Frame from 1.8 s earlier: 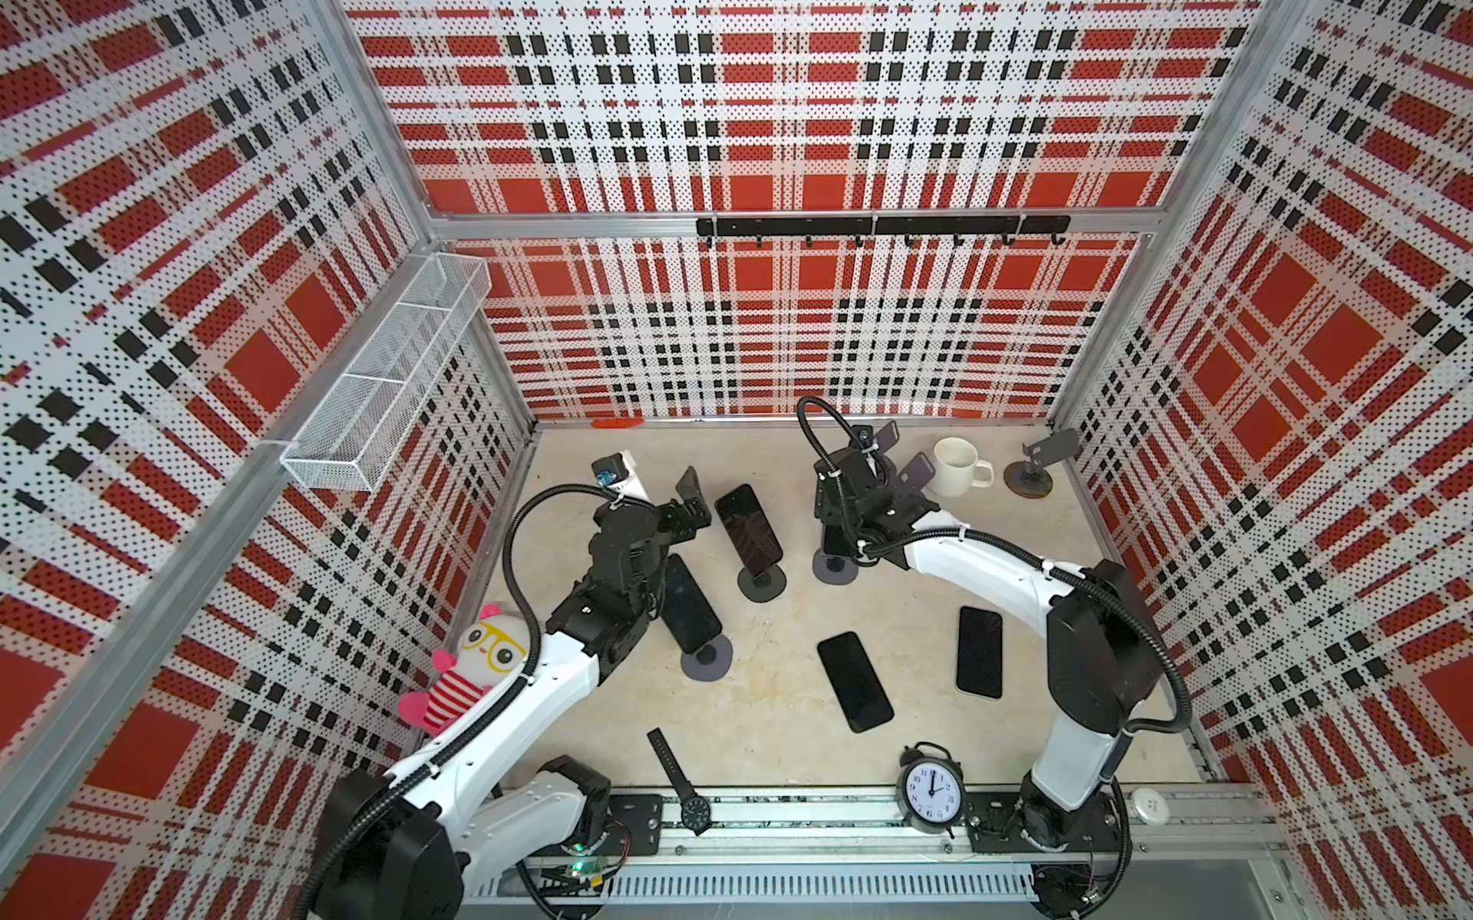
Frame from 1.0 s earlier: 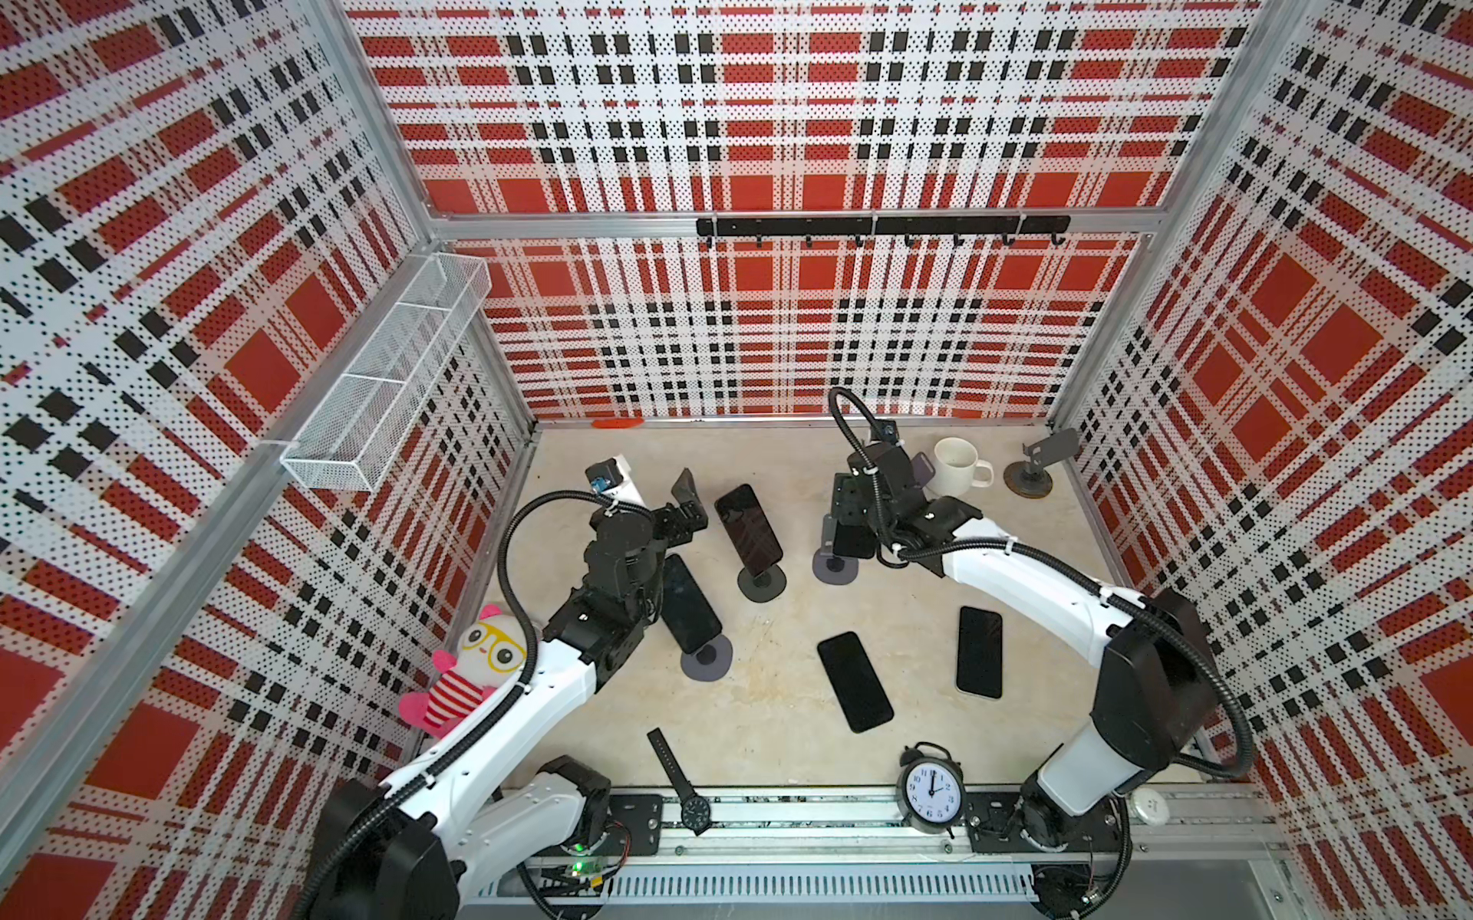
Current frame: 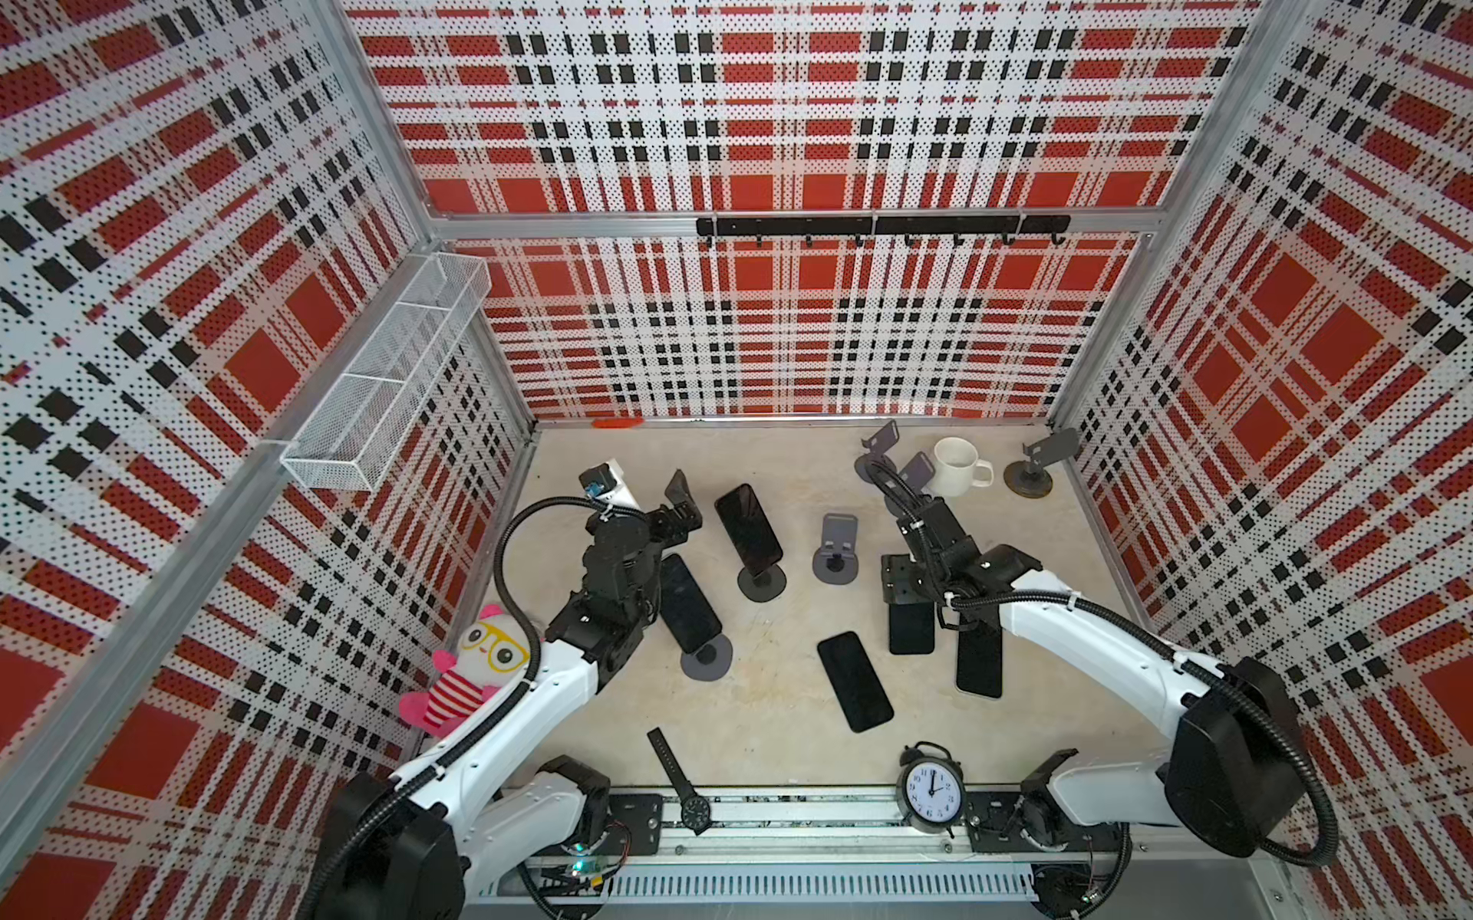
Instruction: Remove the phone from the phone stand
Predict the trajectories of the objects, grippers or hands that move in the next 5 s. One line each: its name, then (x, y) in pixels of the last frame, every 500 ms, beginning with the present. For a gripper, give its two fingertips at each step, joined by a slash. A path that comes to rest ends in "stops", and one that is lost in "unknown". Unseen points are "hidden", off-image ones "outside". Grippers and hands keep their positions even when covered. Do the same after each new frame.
black phone: (909, 609) (912, 636) (914, 660) (916, 666) (916, 662) stops
robot's right gripper: (886, 575)/(930, 573) (887, 614)/(929, 610) (885, 626)/(927, 621) (885, 633)/(926, 628) (885, 629)/(927, 624) (886, 625)/(929, 621) (884, 619)/(928, 617) (878, 598)/(928, 597) (849, 531)/(893, 521) (833, 524)/(868, 514) (836, 535)/(851, 529)

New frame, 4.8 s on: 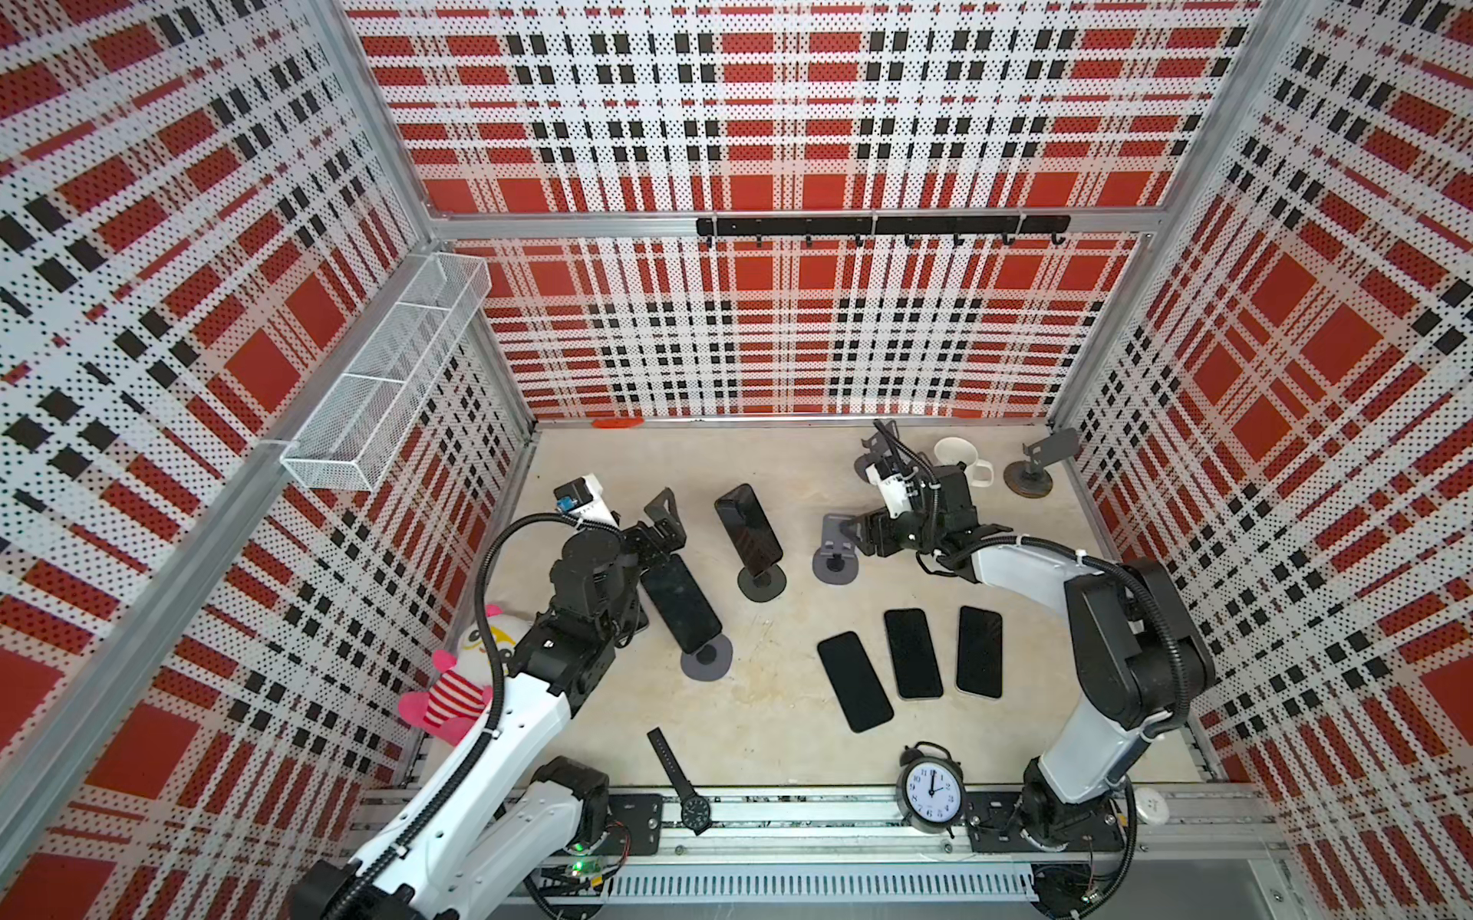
purple-gray phone stand: (835, 550) (836, 550) (837, 550) (876, 540) (913, 537) stops
robot's left gripper: (616, 515)/(669, 493) (615, 521)/(668, 499) (617, 520)/(669, 498) (618, 517)/(669, 495) (613, 523)/(663, 500) (609, 522)/(660, 498) (596, 499)/(646, 472) (540, 511)/(588, 473) (540, 548)/(580, 508) (549, 553)/(590, 515) (558, 563)/(598, 526)
robot's right gripper: (840, 529)/(864, 520) (833, 531)/(844, 526) (837, 529)/(840, 527) (887, 522)/(889, 522) (923, 520)/(925, 520) (928, 519)/(946, 520) (943, 465)/(992, 469) (901, 448)/(957, 443) (776, 479)/(826, 461) (715, 490)/(759, 467) (706, 511)/(747, 486)

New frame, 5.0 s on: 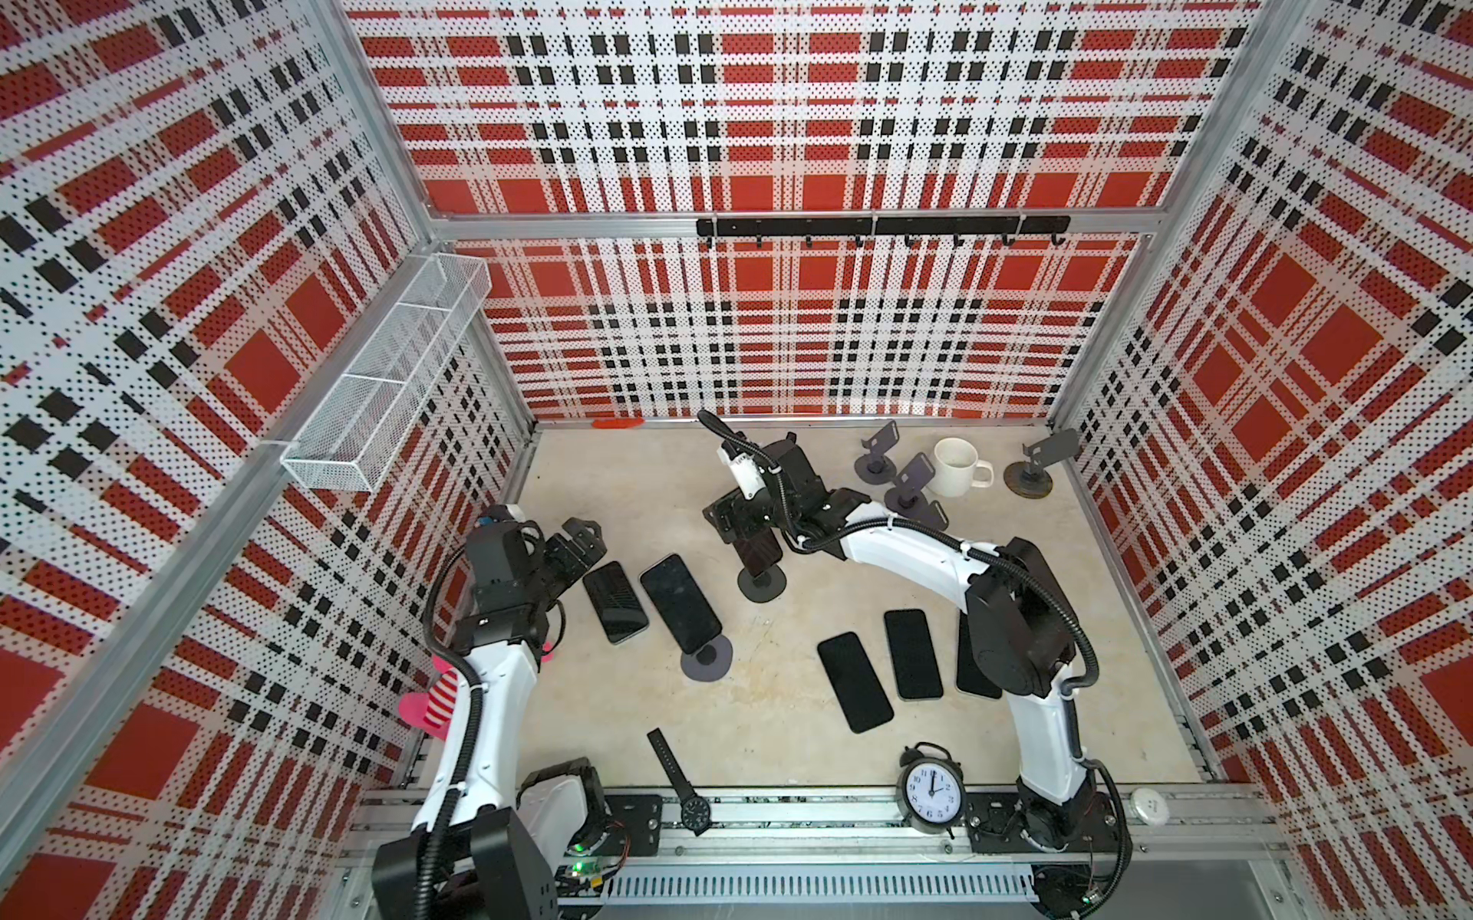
glossy black phone: (748, 529) (749, 529) (750, 529) (751, 530) (753, 531) (768, 516) (793, 535) (775, 630) (779, 682) (793, 699) (795, 708)
robot's left gripper: (558, 563)/(598, 526) (558, 562)/(598, 525) (557, 561)/(597, 524) (556, 560)/(596, 523) (555, 556)/(594, 518) (555, 554)/(593, 516) (545, 541)/(583, 502) (571, 531)/(610, 494) stops
robot's right gripper: (706, 511)/(747, 486) (711, 510)/(749, 488) (716, 514)/(753, 492) (718, 513)/(753, 493) (721, 514)/(757, 496) (737, 497)/(774, 482) (766, 510)/(801, 498) (738, 609)/(770, 592) (741, 673)/(773, 644) (752, 687)/(785, 658) (752, 695)/(785, 668)

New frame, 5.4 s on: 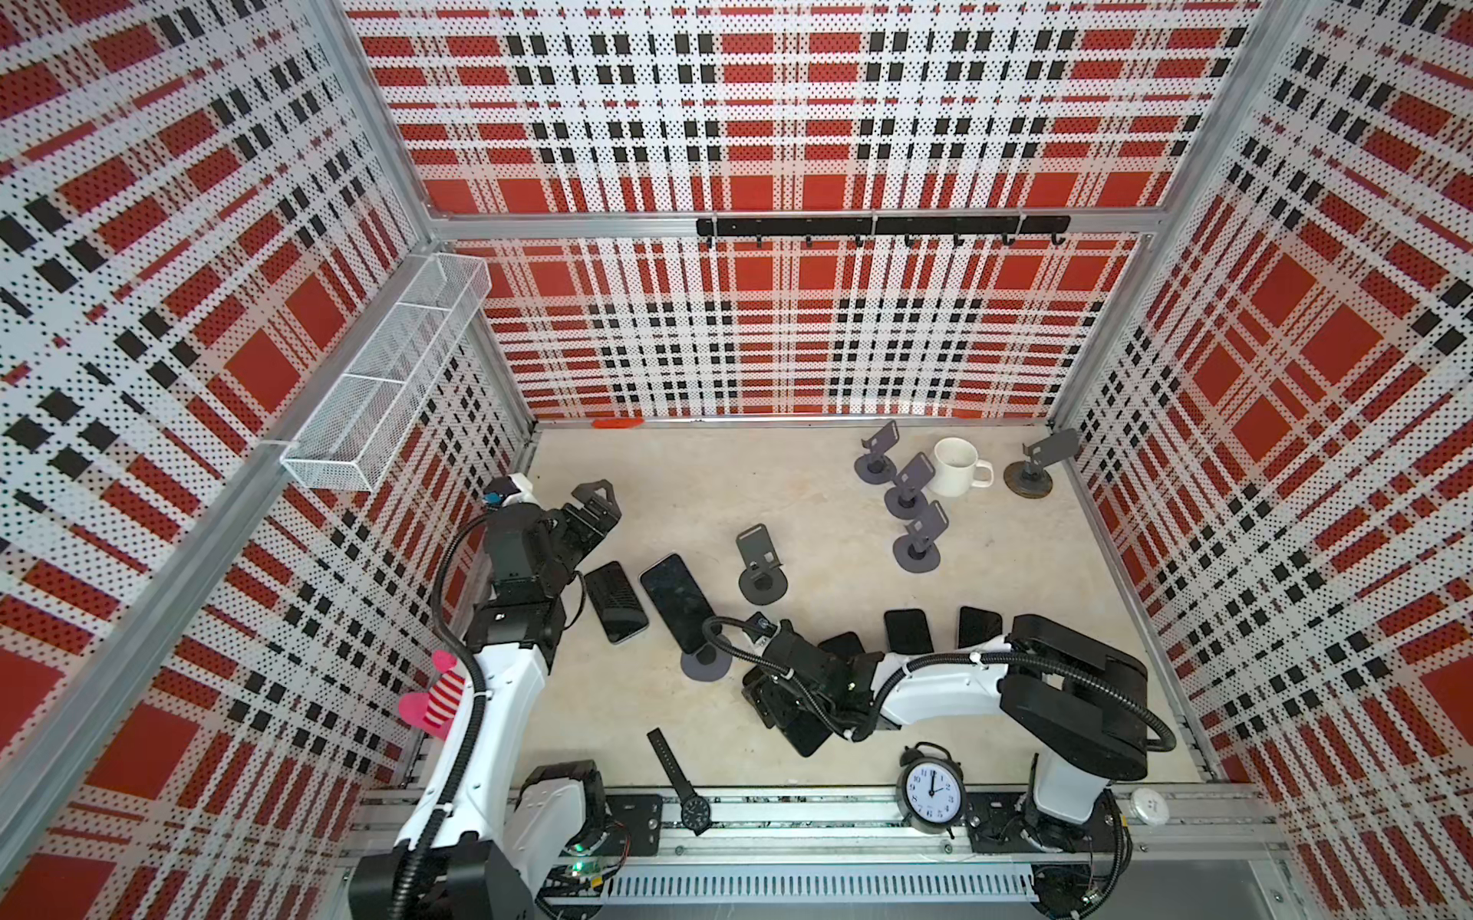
robot's right gripper: (747, 696)/(779, 667) (742, 695)/(773, 665) (738, 693)/(770, 663) (736, 694)/(770, 662) (736, 699)/(778, 658) (757, 631)/(804, 589) (757, 545)/(802, 520) (744, 560)/(785, 535) (733, 560)/(771, 537) (739, 562)/(771, 544) (746, 557)/(775, 542)

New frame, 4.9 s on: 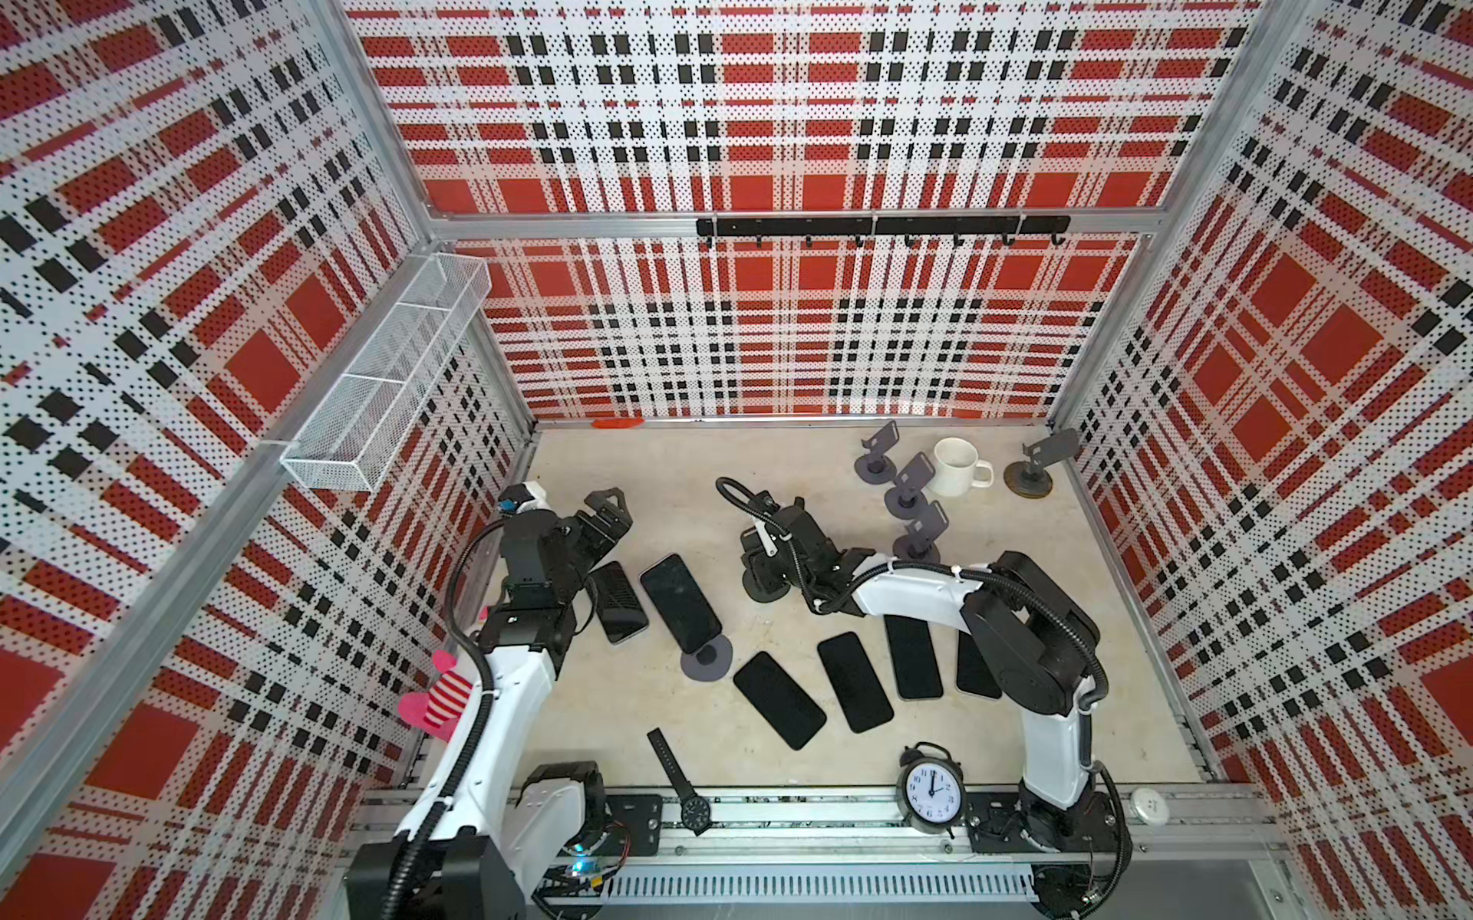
dark gray phone stand: (764, 563) (810, 524) (856, 503) (866, 509) stops
robot's left gripper: (584, 529)/(621, 492) (582, 528)/(618, 491) (575, 527)/(611, 490) (575, 527)/(611, 490) (566, 532)/(605, 494) (519, 520)/(569, 481) (542, 547)/(593, 505) (619, 557)/(679, 523) (621, 572)/(679, 538) (624, 586)/(681, 552) (635, 586)/(690, 553)
robot's right gripper: (743, 559)/(772, 544) (792, 518)/(821, 508) (844, 489)/(875, 485) (852, 499)/(886, 497) (853, 486)/(897, 482) (818, 470)/(865, 454) (714, 566)/(757, 522) (750, 567)/(798, 528) (765, 566)/(815, 529) stops

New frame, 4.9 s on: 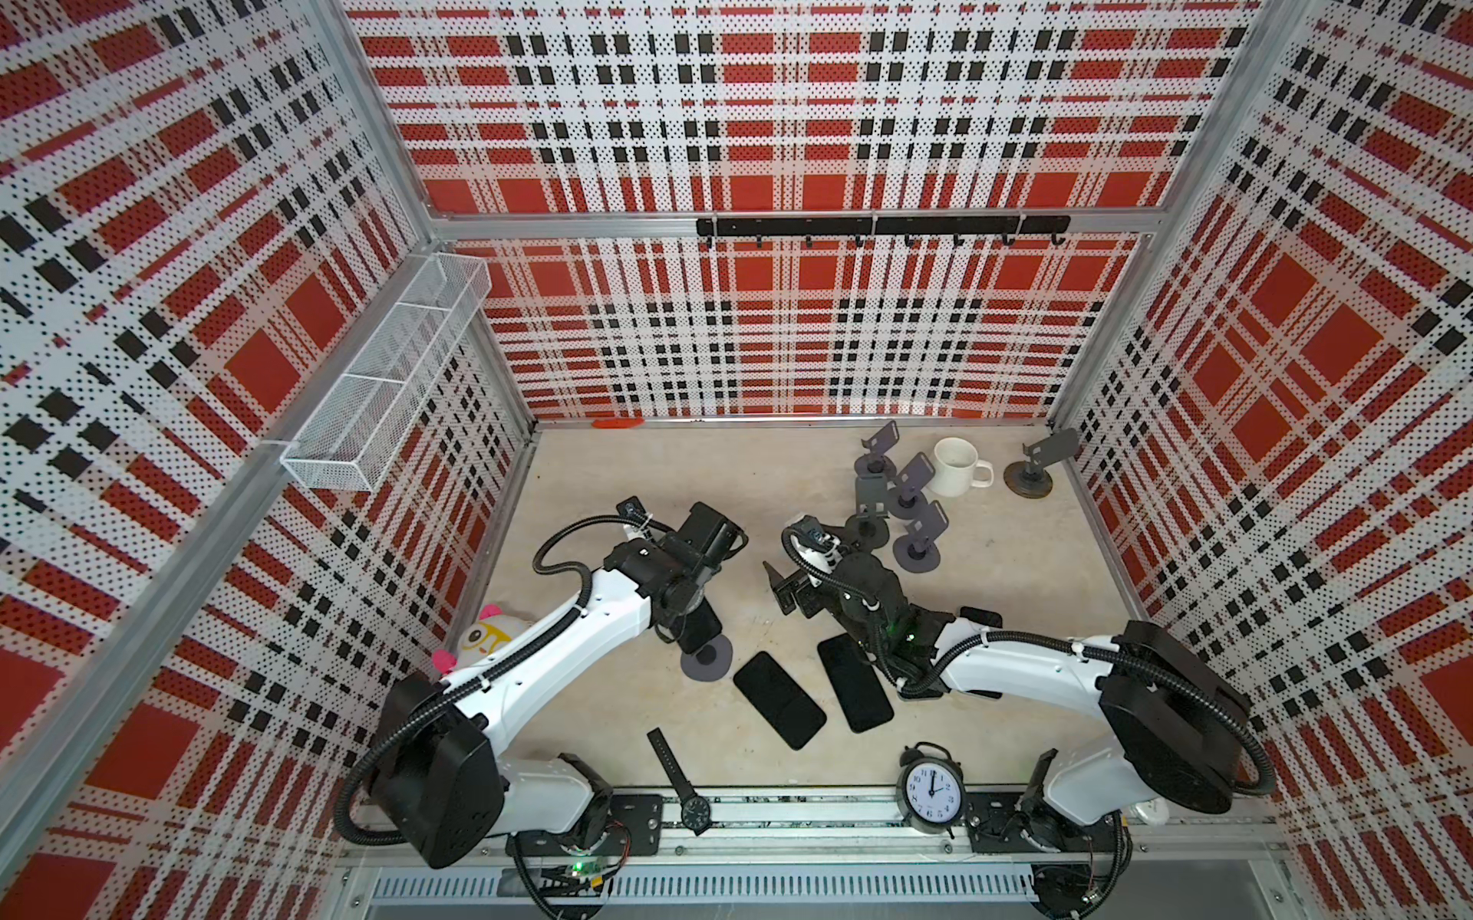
robot's left gripper: (634, 586)/(689, 552) (638, 584)/(686, 556) (640, 585)/(685, 559) (643, 585)/(686, 561) (644, 584)/(687, 561) (650, 569)/(694, 547) (657, 561)/(703, 540) (658, 569)/(703, 548) (649, 572)/(692, 548) (658, 572)/(701, 546) (664, 571)/(706, 546)
robot's right gripper: (767, 563)/(818, 527) (767, 562)/(819, 527) (767, 562)/(819, 527) (767, 562)/(819, 527) (767, 563)/(818, 529) (765, 566)/(815, 531) (730, 612)/(760, 559) (692, 647)/(727, 597) (683, 634)/(724, 588) (691, 647)/(727, 596) (681, 622)/(725, 578)

